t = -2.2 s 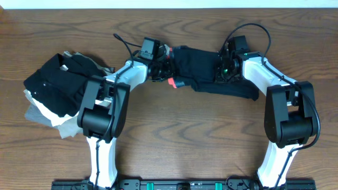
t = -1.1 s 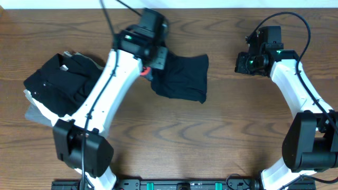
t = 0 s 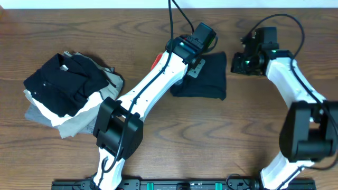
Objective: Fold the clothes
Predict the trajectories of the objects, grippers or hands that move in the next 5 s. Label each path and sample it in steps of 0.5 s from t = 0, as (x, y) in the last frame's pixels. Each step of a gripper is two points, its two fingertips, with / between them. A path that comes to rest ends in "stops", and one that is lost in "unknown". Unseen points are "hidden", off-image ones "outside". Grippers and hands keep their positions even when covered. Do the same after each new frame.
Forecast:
black shorts with red waistband: (195, 74) (197, 74) (200, 75) (203, 76) (208, 78) (210, 79) (211, 80) (212, 80) (215, 82) (217, 82) (218, 82)
robot's left gripper: (185, 63)/(187, 64) (185, 62)/(187, 63) (201, 57)/(203, 59) (210, 68)/(216, 72) (204, 66)/(217, 74) (188, 53)/(209, 64) (179, 69)/(194, 73) (204, 71)/(204, 71) (231, 74)/(231, 74) (227, 75)/(241, 82) (187, 67)/(204, 70)
robot's right gripper: (230, 66)/(230, 66) (216, 77)/(216, 77) (216, 78)/(216, 78) (216, 78)/(216, 78) (217, 79)/(217, 79) (232, 72)/(236, 74) (227, 68)/(232, 70) (228, 69)/(234, 70) (245, 77)/(254, 81) (257, 72)/(263, 76) (221, 77)/(225, 77)

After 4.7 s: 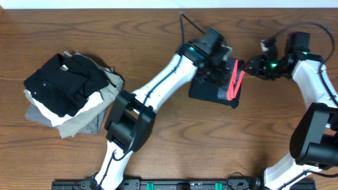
black shorts with red waistband: (217, 82) (219, 82) (220, 82) (218, 83) (215, 84) (179, 67) (102, 66) (69, 77) (60, 83) stops
robot's left gripper: (214, 76)/(228, 82) (179, 67)/(199, 70) (191, 70)/(209, 73) (206, 81)/(217, 82) (209, 85)/(209, 85) (176, 65)/(177, 65) (95, 61)/(96, 61) (51, 89)/(55, 86) (16, 122)/(34, 98) (21, 83)/(49, 69) (63, 78)/(99, 90)
robot's right gripper: (241, 67)/(246, 70) (226, 94)/(230, 95) (231, 96)/(235, 98) (231, 96)/(235, 97) (232, 94)/(235, 94) (243, 58)/(249, 59) (242, 59)/(248, 60) (242, 58)/(248, 59) (241, 57)/(248, 58) (238, 48)/(248, 49) (234, 54)/(264, 44)

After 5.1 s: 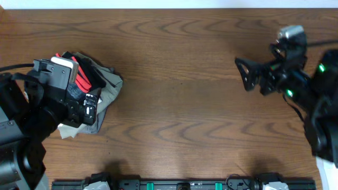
robot's left gripper: (62, 79)/(99, 90) (62, 78)/(98, 89) (62, 79)/(98, 89) (62, 79)/(98, 89) (62, 79)/(98, 89) (62, 79)/(98, 89) (62, 79)/(98, 89) (63, 79)/(99, 90) (77, 56)/(114, 74) (96, 87)/(128, 102) (103, 100)/(133, 111)
robot's right gripper: (237, 60)/(268, 47) (238, 73)/(269, 61) (263, 61)/(304, 54) (270, 90)/(312, 87) (248, 106)/(279, 103) (243, 106)/(271, 105) stops

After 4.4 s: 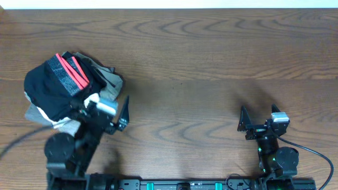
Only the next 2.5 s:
robot's left gripper: (95, 81)/(127, 96) (102, 100)/(132, 112) (111, 102)/(137, 114) stops

